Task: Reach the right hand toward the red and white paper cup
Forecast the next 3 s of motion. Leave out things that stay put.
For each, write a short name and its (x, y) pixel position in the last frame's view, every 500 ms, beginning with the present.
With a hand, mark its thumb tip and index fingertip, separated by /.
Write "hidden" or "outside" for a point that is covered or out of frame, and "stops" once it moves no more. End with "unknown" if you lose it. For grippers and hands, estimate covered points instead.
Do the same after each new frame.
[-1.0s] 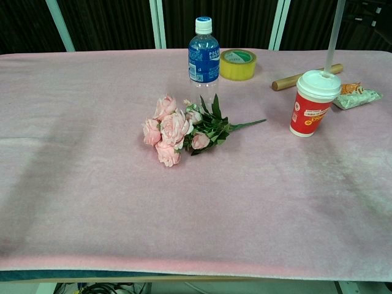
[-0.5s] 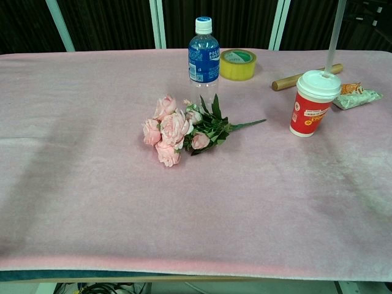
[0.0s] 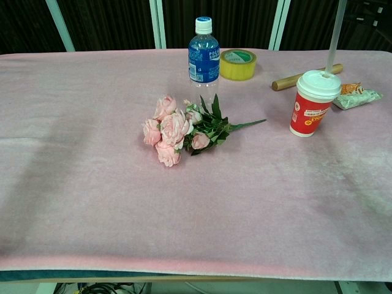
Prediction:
translucent plastic straw: (337, 26) (339, 28) (334, 33) (335, 36) (329, 69) (327, 77) (327, 77)
black right robot hand: (345, 19)/(345, 0) (344, 24)/(346, 0) (338, 34)/(337, 4) (328, 48)/(335, 21) (321, 58)/(330, 35) (338, 48)/(341, 27) outside

